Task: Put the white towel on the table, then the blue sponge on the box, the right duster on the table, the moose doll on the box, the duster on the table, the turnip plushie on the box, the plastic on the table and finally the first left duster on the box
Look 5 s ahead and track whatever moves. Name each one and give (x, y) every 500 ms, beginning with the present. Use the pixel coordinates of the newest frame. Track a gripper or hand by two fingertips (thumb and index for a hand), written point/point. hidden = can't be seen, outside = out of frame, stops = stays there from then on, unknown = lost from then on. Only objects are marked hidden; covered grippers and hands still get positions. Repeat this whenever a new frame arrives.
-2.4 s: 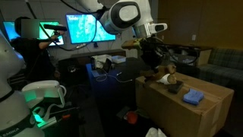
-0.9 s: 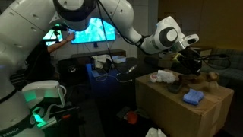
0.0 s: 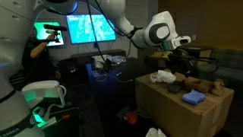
brown moose doll: (202, 86) (202, 86) (202, 86) (202, 86) (202, 86) (202, 86) (202, 86) (203, 86) (206, 86) (208, 86) (210, 87)
person's right hand: (52, 33)/(55, 35) (53, 39)/(56, 40) (56, 40)/(59, 42) (58, 41)/(61, 42) (61, 41)/(64, 43) (63, 40)/(66, 42) (65, 42)/(68, 44) (67, 43)/(70, 45) (67, 42)/(70, 44) (64, 42)/(67, 43) (60, 42)/(63, 43)
gripper: (189, 77)/(175, 74) (170, 86)/(157, 81) (163, 89)/(152, 84) (165, 90)/(153, 84) (170, 93)/(158, 87) (177, 90)/(164, 84) (180, 91)/(167, 85) (186, 93)/(172, 87) (187, 94)/(174, 88) (184, 92)/(176, 88) (181, 92)/(173, 88)

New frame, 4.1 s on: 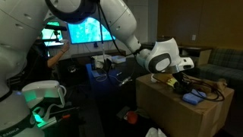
black duster: (180, 89) (178, 88) (176, 88) (172, 90) (167, 93) (157, 97) (146, 104) (137, 112) (131, 119) (132, 127) (138, 129)
person's right hand: (67, 42)/(70, 44) (63, 42)/(66, 43) (58, 41)/(61, 43) (52, 40)/(55, 42) (45, 39)/(48, 41) (43, 41)/(47, 42) (45, 44)/(48, 46) (48, 50)/(52, 52) (50, 55)/(54, 56) (51, 57)/(55, 59) (51, 57)/(55, 58)
gripper: (187, 94)/(175, 88) (184, 92)/(175, 88) (180, 92)/(172, 88) (176, 94)/(167, 90) (170, 98)/(161, 94) (161, 104)/(152, 99) (148, 109)/(140, 103) (136, 111)/(129, 106) (130, 119)/(124, 113) (134, 126)/(128, 119) (138, 131)/(133, 124)

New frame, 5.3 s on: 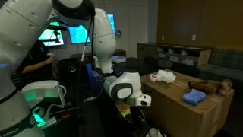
red turnip plushie: (135, 116) (135, 116) (135, 116) (135, 116) (135, 117) (135, 118) (136, 119) (137, 120) (136, 121) (134, 121) (137, 112)
person's right hand: (51, 57)/(55, 58) (52, 53)/(55, 54) (54, 53)/(57, 54) (55, 56)/(59, 57) (56, 58)/(59, 59) (57, 60)/(60, 61) (57, 61)/(60, 62) (55, 58)/(58, 59) (52, 53)/(55, 55) (47, 47)/(51, 48) (48, 39)/(52, 40)
gripper: (141, 133)/(135, 124) (143, 126)/(135, 118) (135, 114)/(127, 107) (130, 111)/(123, 104) (130, 115)/(123, 108) (131, 117)/(125, 110) (134, 120)/(128, 113) (136, 122)/(133, 119) (134, 122)/(133, 121) (131, 122)/(130, 121) (132, 115)/(131, 114)

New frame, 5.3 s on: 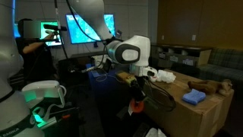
red turnip plushie: (140, 105) (152, 88) (163, 76) (172, 76) (179, 80) (183, 81) stops
person's right hand: (51, 34)/(54, 35) (58, 33)/(62, 34) (66, 33)/(69, 35) (69, 36)/(73, 37) (70, 36)/(73, 38) (70, 36)/(73, 38) (68, 33)/(71, 35) (66, 32)/(69, 34) (66, 36)/(69, 38) (68, 40)/(71, 42) (69, 41)/(72, 43)
gripper: (136, 106)/(135, 105) (148, 87)/(147, 87) (160, 76)/(158, 76) (168, 77)/(166, 77) (175, 82)/(173, 82) (180, 81)/(179, 81) (182, 81)/(177, 79) (183, 73)/(175, 70) (171, 69)/(163, 65) (160, 74)/(153, 70) (160, 80)/(153, 76)

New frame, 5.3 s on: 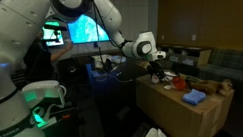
crumpled white plastic bag: (164, 77) (165, 78) (166, 77) (164, 75) (160, 72) (153, 70) (147, 77) (139, 93) (133, 106) (131, 113) (130, 115)
person's right hand: (69, 42)/(73, 44) (70, 42)/(73, 44) (69, 41)/(72, 43) (65, 38)/(68, 39) (58, 35)/(61, 37) (51, 33)/(55, 34) (46, 40)/(49, 41) (48, 48)/(51, 50) (51, 55)/(54, 57) (52, 58)/(56, 59) (53, 58)/(56, 59)
gripper: (162, 83)/(153, 79) (163, 84)/(154, 80) (162, 83)/(157, 81) (157, 81)/(157, 80) (154, 77)/(153, 77) (147, 74)/(146, 74) (138, 81)/(137, 80) (129, 97)/(128, 96) (124, 111)/(123, 111) (123, 119)/(122, 118) (128, 127)/(128, 126)

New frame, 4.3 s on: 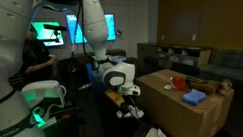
crumpled white plastic bag: (131, 113) (131, 114) (130, 116) (129, 117) (129, 116) (133, 117) (135, 119) stops
person's right hand: (52, 58)/(55, 59) (53, 58)/(56, 59) (53, 58)/(57, 59) (54, 58)/(57, 59) (54, 58)/(57, 59) (54, 59)/(57, 60) (54, 56)/(57, 58) (53, 52)/(56, 54) (53, 54)/(57, 56) (54, 56)/(58, 58) (56, 58)/(59, 59)
gripper: (122, 117)/(121, 116) (127, 125)/(126, 124) (126, 126)/(125, 125) (122, 122)/(121, 121) (121, 120)/(121, 119) (127, 123)/(126, 122) (129, 124)/(125, 120) (131, 117)/(124, 111) (125, 106)/(117, 102) (118, 104)/(110, 100) (119, 106)/(111, 103)

